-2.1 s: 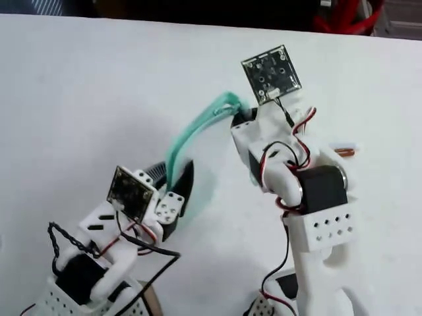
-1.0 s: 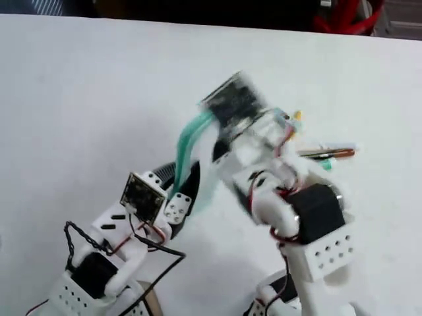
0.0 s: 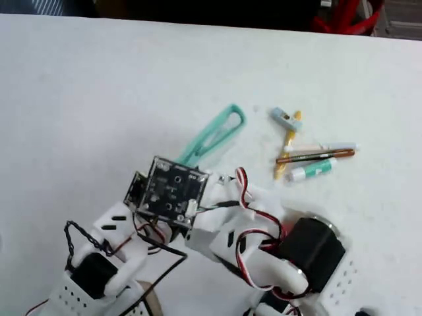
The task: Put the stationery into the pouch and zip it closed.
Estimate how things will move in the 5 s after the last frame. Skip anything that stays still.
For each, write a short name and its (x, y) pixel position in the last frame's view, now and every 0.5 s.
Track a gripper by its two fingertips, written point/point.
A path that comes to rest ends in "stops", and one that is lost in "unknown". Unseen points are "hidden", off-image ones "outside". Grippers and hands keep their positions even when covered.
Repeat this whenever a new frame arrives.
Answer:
clear pouch with teal zipper: (206, 158) (204, 155) (204, 155) (203, 154) (206, 149) (207, 147) (208, 147) (205, 146) (203, 141) (201, 137) (204, 141)
left gripper: (183, 161)/(198, 160) (185, 164)/(198, 165) (185, 164)/(198, 165) (185, 163)/(197, 165) (187, 162)/(204, 172) (186, 157)/(202, 169) (186, 153)/(200, 165) (184, 156)/(199, 165) (178, 156)/(194, 160) (172, 156)/(190, 154) (177, 158)/(194, 156)
right gripper: (175, 184)/(181, 178) (183, 186)/(213, 151) (185, 140)/(216, 118) (200, 125)/(230, 109) (209, 127)/(236, 108) (211, 127)/(241, 101) (209, 126)/(244, 95) (211, 127)/(249, 95) (238, 121)/(274, 98) (276, 112)/(304, 104) (281, 122)/(301, 114)

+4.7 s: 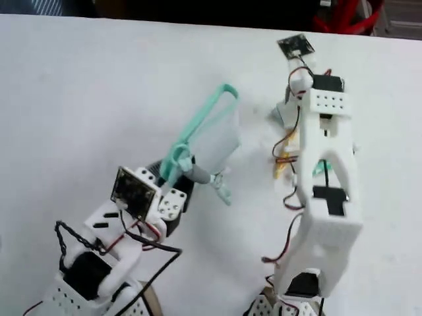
clear pouch with teal zipper: (204, 140) (204, 141) (204, 142) (204, 142) (204, 142) (204, 142) (205, 142) (207, 140) (210, 139) (202, 134) (181, 124)
light blue eraser: (286, 119) (286, 119) (289, 119) (268, 111) (229, 100) (216, 87) (215, 87) (217, 90) (219, 91) hidden (204, 101)
left gripper: (177, 157)/(194, 155) (177, 158)/(195, 156) (178, 159)/(195, 157) (179, 159)/(195, 158) (179, 160)/(196, 159) (179, 160)/(196, 159) (177, 156)/(198, 163) (175, 152)/(200, 166) (176, 151)/(200, 166) (172, 152)/(191, 158) (153, 149)/(168, 149)
right gripper: (280, 121)/(304, 113) (282, 123)/(299, 115) (286, 122)/(298, 115) (262, 115)/(278, 108) (223, 108)/(242, 98) (207, 90)/(226, 84) (206, 89)/(224, 84) (208, 91)/(227, 86) (212, 93)/(231, 86) (214, 95)/(225, 93) (240, 87)/(247, 87)

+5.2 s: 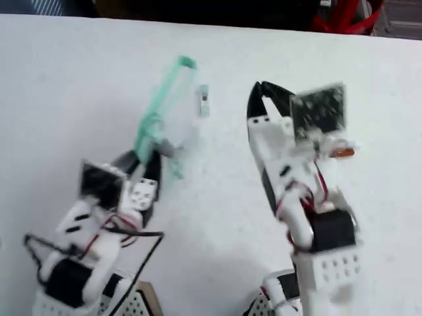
clear pouch with teal zipper: (170, 120) (124, 113) (110, 113) (116, 115) (117, 117) (137, 118) (170, 120) (203, 121) (204, 126) (204, 126) (206, 129)
light blue eraser: (204, 101) hidden hidden hidden hidden hidden hidden (281, 63) hidden hidden hidden
left gripper: (142, 147)/(158, 146) (102, 142)/(117, 139) (89, 141)/(104, 137) (94, 142)/(110, 138) (94, 143)/(110, 138) (112, 144)/(128, 141) (142, 146)/(157, 146) (171, 148)/(187, 150) (176, 151)/(189, 152) stops
right gripper: (257, 82)/(264, 82) (211, 103)/(227, 96) (194, 113)/(213, 103) (196, 114)/(213, 105) (198, 111)/(212, 105) (217, 100)/(229, 95) (246, 85)/(260, 80) (276, 70)/(290, 65) (253, 99)/(268, 91) (230, 103)/(244, 94) (241, 123)/(253, 112)

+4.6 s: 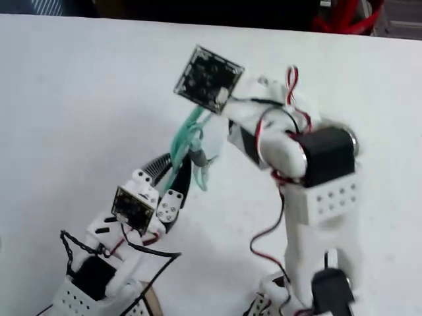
clear pouch with teal zipper: (204, 126) (206, 130) (208, 134) (216, 143) (223, 153) (223, 153) (223, 153) (214, 142) stops
light blue eraser: hidden hidden hidden hidden (253, 87) (253, 94) (254, 101) hidden hidden (307, 206) (307, 206)
left gripper: (177, 151)/(189, 152) (178, 152)/(191, 153) (180, 153)/(193, 154) (190, 162)/(202, 165) (199, 171)/(211, 175) (199, 171)/(211, 175) (200, 171)/(212, 176) (186, 164)/(200, 170) stops
right gripper: (225, 102)/(239, 93) (245, 128)/(257, 117) (265, 153)/(274, 140) (256, 123)/(269, 111) (247, 92)/(264, 82) (248, 99)/(265, 89) (248, 106)/(265, 97) (307, 183)/(320, 176) (309, 195)/(326, 185) (307, 196)/(327, 185) (303, 195)/(324, 187)

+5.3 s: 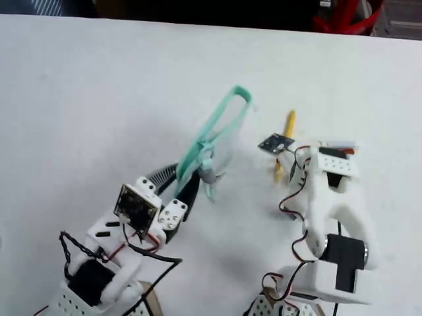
light blue eraser: hidden hidden hidden (255, 82) (243, 92) (232, 96) (230, 104) (225, 117) (217, 108) stops
right gripper: (297, 210)/(317, 202) (302, 205)/(317, 199) (296, 142)/(311, 137) (250, 83)/(274, 78) (230, 80)/(252, 75) (220, 83)/(239, 79) (217, 93)/(236, 86) (216, 116)/(238, 102) (203, 102)/(233, 83) (195, 78)/(227, 59) (205, 73)/(238, 57)

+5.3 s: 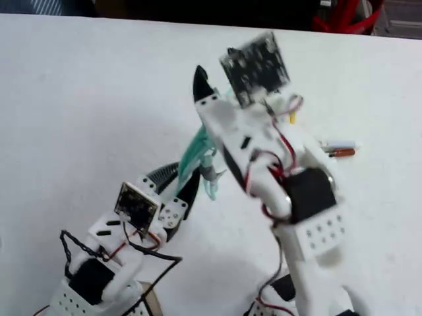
clear pouch with teal zipper: (213, 141) (213, 141) (214, 142) (217, 147) (222, 157) (226, 160) (211, 139) (191, 128) (167, 118) (128, 111) (127, 111)
light blue eraser: hidden (214, 109) (214, 109) hidden hidden hidden (221, 190) (213, 215) (206, 235) stops
left gripper: (185, 162)/(199, 166) (185, 162)/(200, 166) (186, 162)/(200, 166) (188, 162)/(202, 168) (193, 163)/(204, 172) (193, 163)/(203, 174) (181, 161)/(195, 163) (163, 152)/(177, 154) (143, 145)/(156, 145) (110, 142)/(123, 138) (110, 142)/(123, 138)
right gripper: (198, 65)/(229, 48) (212, 80)/(245, 65) (209, 74)/(240, 56) (221, 79)/(253, 65) (236, 98)/(267, 84) (238, 121)/(267, 105) (238, 140)/(266, 124) (236, 172)/(263, 157) (232, 201)/(257, 186) (219, 211)/(243, 197) (196, 223)/(220, 213)

